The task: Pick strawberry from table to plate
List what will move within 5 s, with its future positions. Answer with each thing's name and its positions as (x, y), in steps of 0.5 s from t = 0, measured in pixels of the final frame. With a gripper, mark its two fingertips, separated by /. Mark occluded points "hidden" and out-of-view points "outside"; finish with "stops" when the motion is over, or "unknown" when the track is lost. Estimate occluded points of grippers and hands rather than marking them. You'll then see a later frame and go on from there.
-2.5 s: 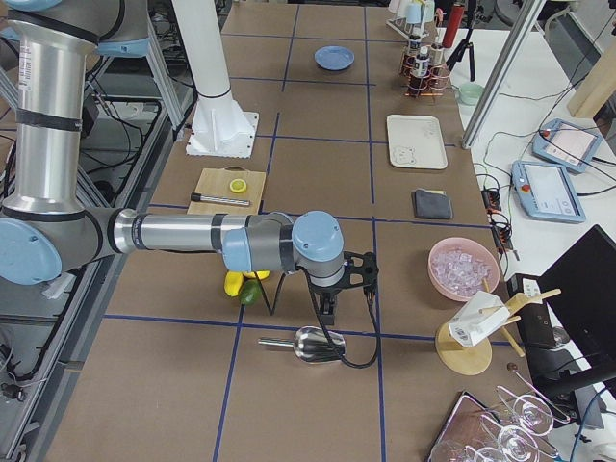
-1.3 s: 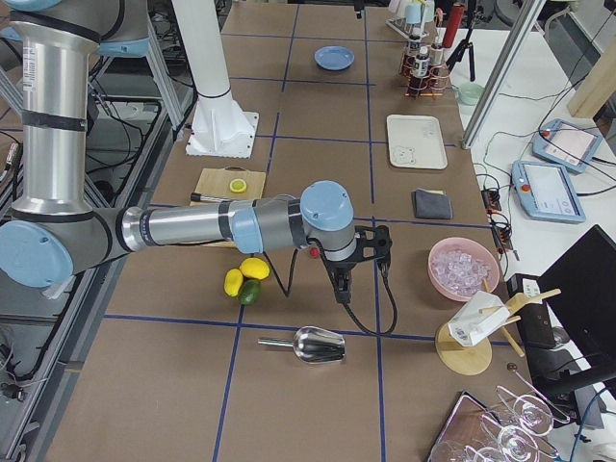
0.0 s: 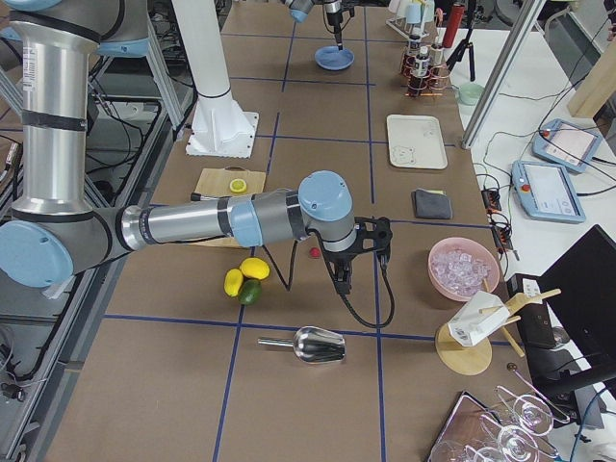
blue plate: (334, 58) (334, 58) (333, 59) (331, 61) (350, 56) (353, 68) (343, 96) (332, 123) (329, 132) stops
robot's left gripper: (338, 44)/(338, 51) (334, 47)/(334, 53) (332, 50)/(332, 52) (331, 50)/(331, 50) (345, 41)/(345, 41) (352, 63)/(353, 63) (336, 96)/(336, 97) (323, 115)/(324, 116) (323, 112)/(326, 116) (333, 84)/(339, 91) (353, 56)/(358, 63)
robot's right gripper: (349, 252)/(348, 287) (350, 251)/(348, 286) (350, 249)/(349, 284) (349, 249)/(348, 284) (349, 250)/(347, 285) (350, 246)/(349, 280) (351, 246)/(350, 279) (351, 241)/(350, 275) (350, 239)/(350, 273) (345, 226)/(343, 257) (336, 221)/(334, 248)

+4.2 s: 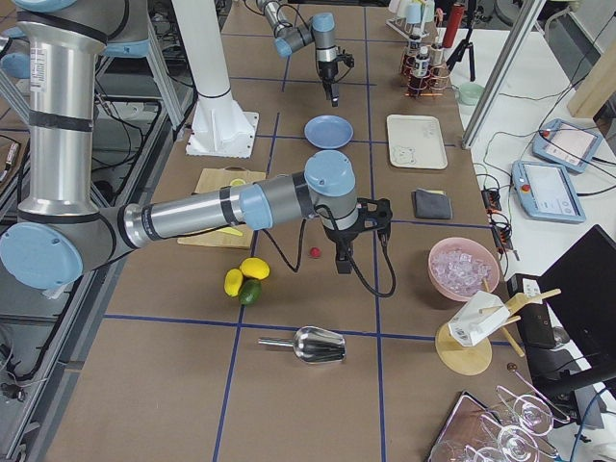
red strawberry: (315, 252) (315, 252) (315, 252) (315, 252) (315, 252) (315, 252) (315, 252) (315, 252) (315, 252) (315, 251) (316, 237)
robot's left gripper: (327, 101)/(332, 107) (342, 72)/(348, 78) (357, 48)/(363, 56) stops
robot's right gripper: (349, 235)/(348, 268) (341, 224)/(340, 253) (331, 224)/(329, 250) (324, 236)/(324, 260) (324, 233)/(325, 256) (321, 235)/(322, 258) (319, 242)/(319, 262) (319, 245)/(319, 260) (319, 245)/(319, 258) (318, 245)/(318, 258) (319, 242)/(319, 250)

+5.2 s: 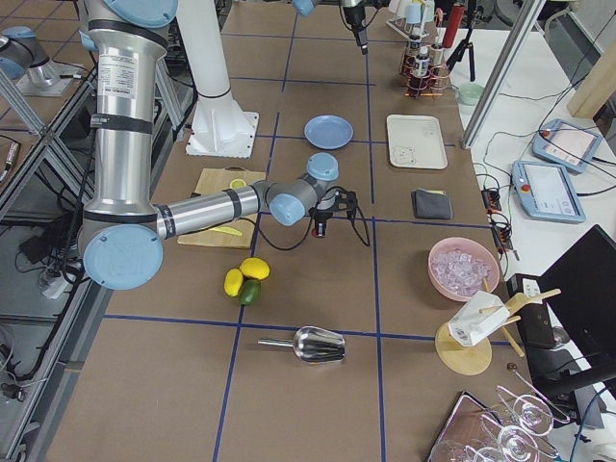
red strawberry: (317, 232) hidden hidden hidden hidden hidden hidden hidden (333, 132) hidden hidden
robot's left gripper: (359, 48)/(363, 55) (359, 47)/(363, 55) (364, 43)/(366, 52) (371, 33)/(371, 44) (378, 21)/(376, 33) (378, 21)/(376, 34) (378, 22)/(376, 35) (378, 23)/(376, 35) (380, 19)/(377, 32) (386, 5)/(382, 17) outside/(380, 5)
robot's right gripper: (320, 229)/(320, 236) (338, 164)/(337, 171) (342, 125)/(341, 130) (341, 114)/(339, 119) (338, 122)/(337, 126) (336, 128)/(334, 132) (335, 130)/(334, 135) (338, 117)/(334, 129) (347, 107)/(343, 123) (363, 137)/(365, 155) (361, 182)/(370, 205)

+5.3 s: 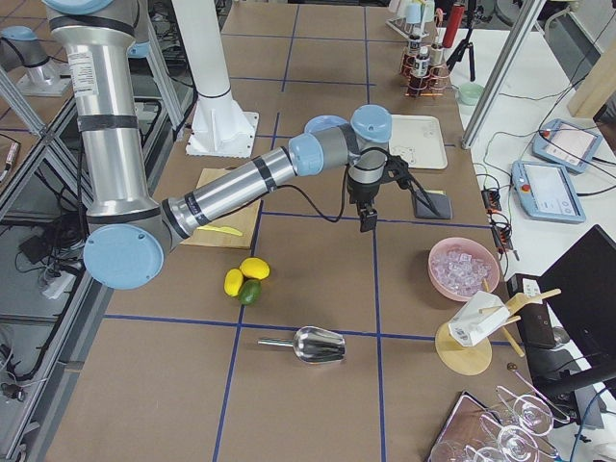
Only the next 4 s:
robot's left gripper: outside outside outside outside outside stops
robot's right gripper: (354, 204)/(364, 230) (358, 208)/(368, 234) (356, 228)/(365, 257) (347, 238)/(354, 267) (344, 248)/(349, 279) (337, 278)/(341, 311) (335, 283)/(339, 317) stops

